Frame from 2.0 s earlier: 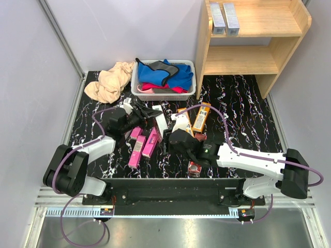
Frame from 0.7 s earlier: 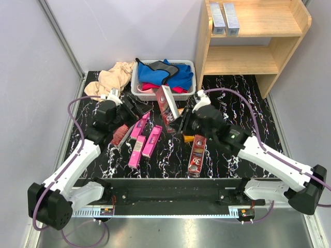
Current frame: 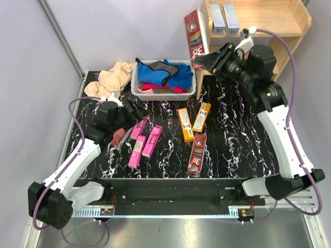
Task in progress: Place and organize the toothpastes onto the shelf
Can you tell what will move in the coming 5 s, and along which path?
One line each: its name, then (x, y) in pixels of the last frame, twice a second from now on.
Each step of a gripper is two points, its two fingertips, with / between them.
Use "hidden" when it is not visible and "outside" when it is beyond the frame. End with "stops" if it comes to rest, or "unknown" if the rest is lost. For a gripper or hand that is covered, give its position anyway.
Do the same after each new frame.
red toothpaste box: (197, 38) (238, 4) (257, 11) (252, 14) (248, 18) stops
robot's left gripper: (138, 121)/(150, 112) (141, 123)/(153, 115) (144, 124)/(155, 116) (145, 124)/(156, 116) (145, 126)/(157, 118) (147, 126)/(158, 119) (147, 127)/(159, 120) (149, 129)/(163, 125) (180, 137)/(196, 139) (188, 141)/(204, 146) (192, 146)/(206, 151)
robot's right gripper: (196, 60)/(199, 62) (234, 16)/(237, 20) (252, 22)/(253, 26) (244, 28)/(245, 33) (242, 25)/(242, 36) (243, 25)/(244, 40) (239, 44)/(243, 59) (227, 91)/(232, 105) (221, 120)/(228, 133) (221, 124)/(228, 135) (221, 124)/(228, 135)

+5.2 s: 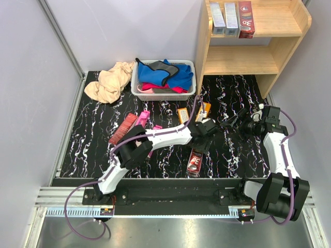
red toothpaste box: (197, 154) (196, 152) (183, 133) (172, 128) (171, 123) (173, 124) (176, 122) (184, 116) (193, 106) (202, 92) (210, 47)
robot's left gripper: (194, 147)/(204, 151) (193, 145)/(202, 149) (178, 125)/(187, 124) (168, 124)/(173, 118) (171, 121)/(175, 115) (171, 121)/(175, 114) (168, 124)/(176, 114) (160, 121)/(171, 112) (154, 119)/(167, 111) stops
robot's right gripper: (222, 125)/(228, 135) (222, 126)/(229, 136) (221, 119)/(231, 128) (184, 137)/(197, 138) (174, 141)/(187, 141) (177, 136)/(184, 136) (178, 137)/(184, 137) (182, 131)/(189, 133) (199, 117)/(204, 120) (211, 105)/(213, 109) (216, 66)/(218, 70)

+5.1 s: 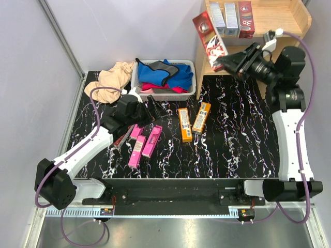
red toothpaste box: (210, 41) (256, 13) (265, 17) (266, 20) (260, 19) stops
robot's left gripper: (154, 120)/(167, 113) (154, 122)/(167, 115) (154, 122)/(167, 115) (154, 123)/(167, 116) (154, 123)/(167, 117) (154, 123)/(167, 117) (151, 124)/(165, 118) (136, 120)/(153, 116) (115, 126)/(131, 122) (116, 126)/(132, 124) (118, 124)/(134, 122)
robot's right gripper: (218, 59)/(220, 63) (257, 26)/(257, 32) (275, 23)/(273, 31) (267, 30)/(265, 38) (260, 29)/(259, 36) (259, 26)/(257, 44) (267, 22)/(265, 41) (266, 44)/(266, 61) (245, 85)/(247, 101) (238, 96)/(241, 111) (237, 98)/(240, 112)

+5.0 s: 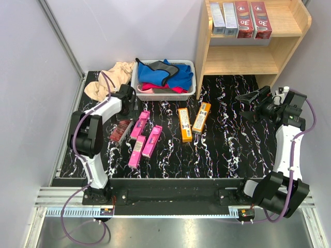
red toothpaste box: (124, 128) (125, 127) (127, 127) (135, 122) (148, 114) (150, 104) (150, 105) (150, 106) (157, 100) (162, 88) (189, 55)
robot's left gripper: (118, 124)/(134, 121) (119, 123)/(133, 122) (125, 124)/(134, 122) (132, 114)/(140, 111) (146, 110)/(148, 103) (149, 102)/(148, 94) (150, 100)/(149, 93) (151, 104)/(149, 91) (147, 103)/(151, 91) (130, 101)/(142, 93) (139, 108)/(157, 105)
robot's right gripper: (237, 98)/(240, 112) (236, 98)/(240, 113) (225, 101)/(230, 114) (209, 105)/(218, 115) (186, 115)/(201, 119) (154, 133)/(171, 128) (154, 124)/(165, 121) (156, 123)/(164, 121) (160, 119)/(168, 117) (170, 104)/(176, 105) (203, 73)/(206, 77)

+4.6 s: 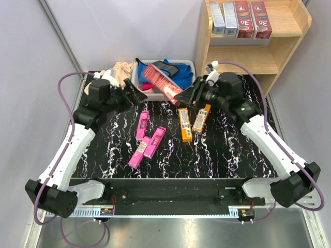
red toothpaste box: (162, 84) (201, 43) (244, 16) (280, 11) (286, 12) (280, 17) (275, 19) stops
robot's left gripper: (132, 103)/(146, 96) (140, 109)/(157, 106) (139, 110)/(157, 108) (141, 115)/(159, 112) (144, 117)/(162, 115) (145, 118)/(163, 116) (145, 120)/(162, 119) (146, 121)/(163, 119) (146, 123)/(164, 121) (147, 124)/(164, 123) (151, 130)/(168, 129)
robot's right gripper: (175, 98)/(180, 100) (209, 64)/(210, 68) (251, 28)/(251, 34) (289, 19)/(286, 27) (288, 25)/(285, 34) (283, 33)/(281, 41) (276, 30)/(274, 38) (275, 27)/(271, 46) (277, 25)/(274, 43) (267, 51)/(265, 67) (230, 98)/(234, 111)

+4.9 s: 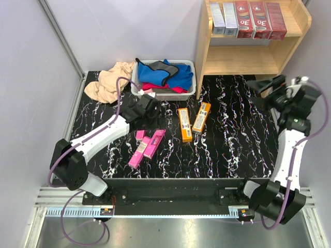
pink toothpaste box: (155, 143) (155, 143) (155, 143) (157, 142) (160, 132) (159, 128) (159, 122) (160, 120) (160, 122) (171, 112) (194, 95)
robot's left gripper: (149, 128)/(166, 127) (151, 133)/(168, 133) (152, 135)/(167, 137) (158, 134)/(165, 136) (160, 124)/(166, 123) (155, 121)/(158, 117) (159, 114)/(160, 110) (159, 116)/(161, 109) (156, 120)/(161, 109) (142, 116)/(152, 107) (141, 119)/(152, 111)
robot's right gripper: (248, 83)/(249, 97) (215, 117)/(221, 130) (215, 116)/(221, 129) (214, 117)/(220, 129) (202, 118)/(212, 127) (174, 132)/(190, 133) (161, 142)/(173, 139) (164, 137)/(169, 136) (164, 137)/(169, 137) (172, 127)/(176, 128) (195, 110)/(196, 112)

